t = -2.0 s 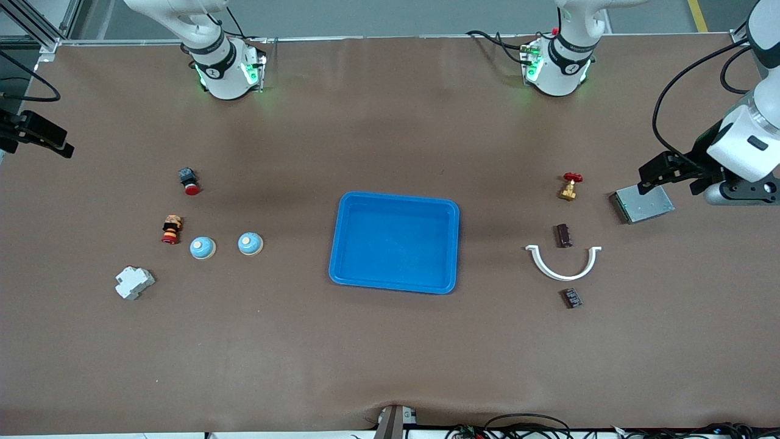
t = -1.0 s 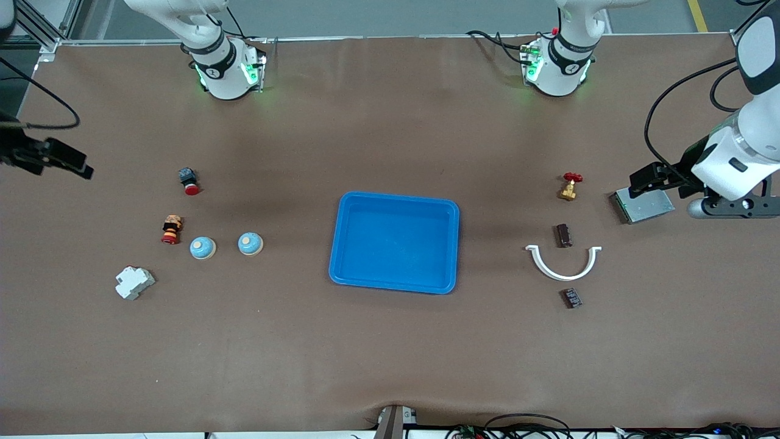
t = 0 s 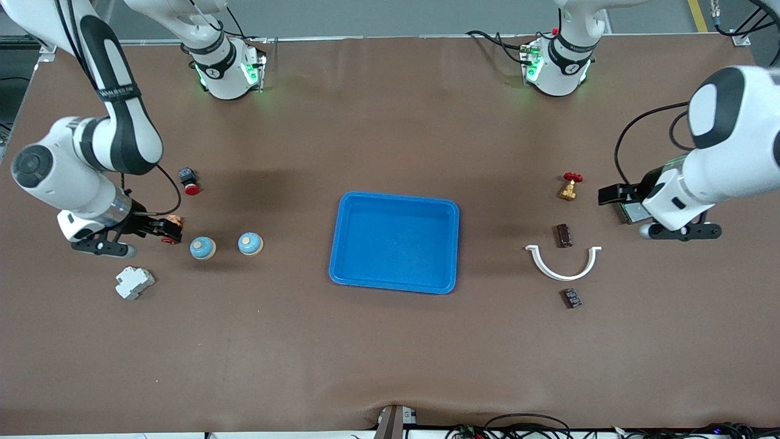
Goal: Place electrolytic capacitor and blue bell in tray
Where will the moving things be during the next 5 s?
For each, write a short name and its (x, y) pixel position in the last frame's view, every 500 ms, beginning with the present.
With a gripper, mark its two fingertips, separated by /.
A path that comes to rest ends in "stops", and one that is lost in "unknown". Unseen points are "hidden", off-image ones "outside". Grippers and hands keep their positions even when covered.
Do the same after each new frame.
light blue bell: (202, 248) (202, 248) (202, 248) (203, 247) (221, 239) (272, 220) (322, 208) (349, 216) (360, 221) (366, 225) (367, 226)
dark electrolytic capacitor: (563, 235) (563, 235) (563, 235) (563, 235) (563, 235) (563, 235) (563, 235) (563, 239) (528, 240) (483, 239) hidden
robot's left gripper: (600, 201)/(640, 201) (580, 215)/(616, 215) (562, 225)/(595, 224) (547, 228)/(579, 227) (550, 230)/(581, 228) (546, 231)/(576, 229) (549, 231)/(569, 230) (555, 234)/(565, 233) (547, 243)/(559, 240) (485, 238)/(496, 231) (441, 228)/(450, 221)
robot's right gripper: (145, 234)/(177, 238) (163, 246)/(194, 250) (186, 248)/(215, 253) (195, 250)/(217, 253) (198, 236)/(219, 241) (262, 214)/(282, 224) (315, 200)/(334, 213) (342, 207)/(359, 221) (353, 214)/(369, 227) (358, 217)/(374, 231) (355, 219)/(377, 239)

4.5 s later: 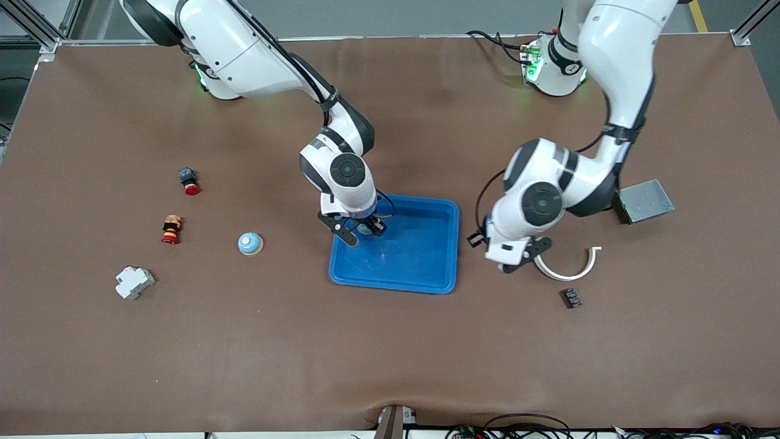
light blue bell: (250, 244) (250, 244) (250, 244) (250, 244) (250, 244) (250, 244) (250, 244) (250, 246) (253, 246) (285, 250) (314, 254)
dark electrolytic capacitor: (479, 239) hidden hidden hidden hidden (435, 230) stops
robot's left gripper: (480, 237)/(490, 230) (440, 229)/(449, 221) (430, 234)/(438, 225) (426, 233)/(433, 224) (424, 234)/(433, 223) (421, 239)/(444, 217) (486, 254)/(515, 235) (563, 275)/(597, 264) (564, 295)/(597, 287) (558, 298)/(590, 290) (562, 301)/(592, 291)
robot's right gripper: (359, 218)/(374, 231) (354, 219)/(376, 239) (309, 233)/(337, 251) (239, 236)/(270, 246) (235, 233)/(265, 241) (227, 236)/(256, 243) (235, 238)/(263, 244) (239, 241)/(262, 246) (241, 242)/(261, 248) (275, 243)/(294, 254) (326, 248)/(343, 264)

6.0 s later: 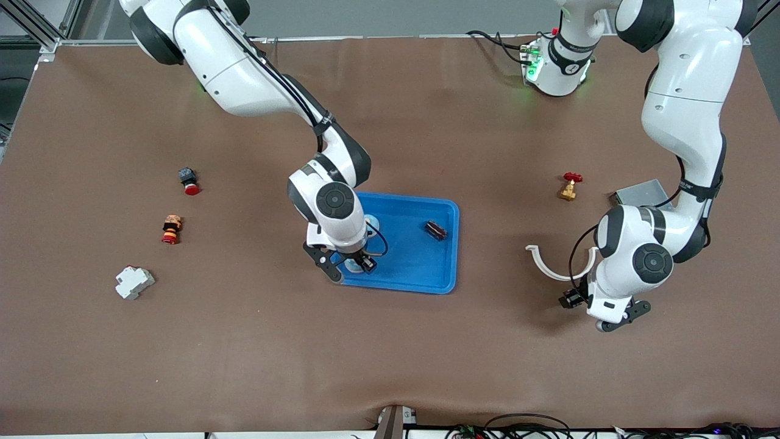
dark electrolytic capacitor: (572, 298) (572, 298) (575, 300) (557, 286) (491, 270) (449, 266) (435, 264) (429, 264) stops
robot's left gripper: (564, 301)/(585, 290) (568, 299)/(578, 293) (573, 303)/(583, 297) (552, 285)/(562, 277) (485, 267)/(494, 258) (448, 264)/(456, 254) (435, 262)/(442, 253) (427, 262)/(434, 253) (430, 266)/(437, 258) (427, 268)/(435, 257) (419, 273)/(439, 250)
robot's right gripper: (350, 252)/(365, 268) (357, 249)/(372, 264) (356, 251)/(371, 266) (355, 254)/(370, 269) (342, 252)/(365, 273) (293, 249)/(322, 270) (190, 250)/(228, 262) (111, 228)/(155, 234) (64, 203)/(109, 205) (57, 182)/(104, 184) (63, 172)/(111, 173)

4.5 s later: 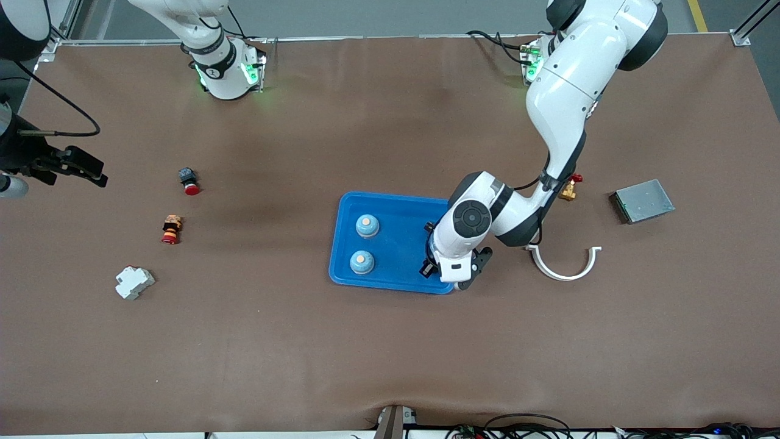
robot's left gripper: (427, 268)/(435, 257) (419, 274)/(439, 251) (457, 269)/(485, 249) (551, 246)/(589, 233) (659, 216)/(701, 210) (658, 214)/(701, 209) (648, 205)/(692, 201) (657, 194)/(705, 190) (637, 190)/(684, 187) (653, 189)/(703, 187) (645, 195)/(694, 193)
robot's right gripper: (57, 181)/(104, 183) (63, 172)/(110, 173) (57, 172)/(105, 173) (57, 170)/(104, 172) (56, 170)/(101, 172) (59, 169)/(104, 171) (56, 168)/(101, 170) (35, 167)/(83, 169) (30, 166)/(78, 168) (21, 169)/(70, 171) (17, 168)/(70, 170)

